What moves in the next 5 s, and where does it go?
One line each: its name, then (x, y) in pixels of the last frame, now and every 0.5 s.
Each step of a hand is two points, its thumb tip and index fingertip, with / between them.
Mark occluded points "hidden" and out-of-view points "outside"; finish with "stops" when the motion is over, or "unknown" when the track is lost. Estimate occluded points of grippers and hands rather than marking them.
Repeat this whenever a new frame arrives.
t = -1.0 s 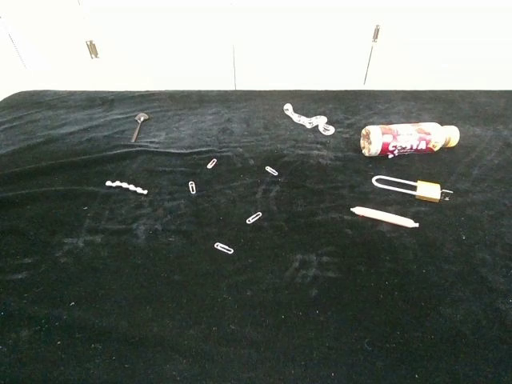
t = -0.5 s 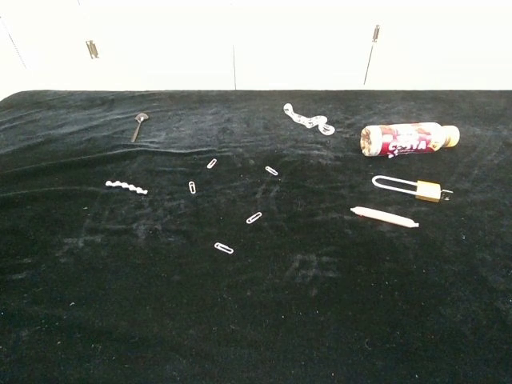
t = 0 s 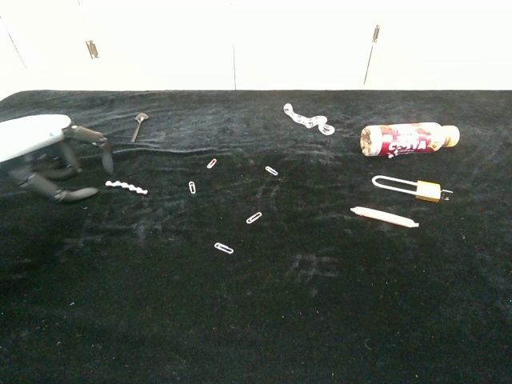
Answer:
silver beaded magnetic stick: (126, 186) (126, 186) (127, 187) (126, 189) (136, 175) (181, 182) (229, 214) (242, 225) (188, 194) (122, 171) (128, 192)
pale pink paper clip: (224, 248) (224, 248) (224, 248) (224, 248) (224, 248) (224, 248) (224, 248) (225, 248) (169, 218) (102, 195) (104, 194)
robot hand: (97, 190)/(110, 173) (131, 186)/(138, 176) (134, 190)/(136, 182) (135, 190)/(131, 185) (144, 177)/(141, 171) (189, 183)/(185, 177) (236, 215)/(232, 208) (251, 227)/(245, 219) (197, 197)/(191, 188) (131, 174)/(125, 166) (107, 184)/(118, 116)

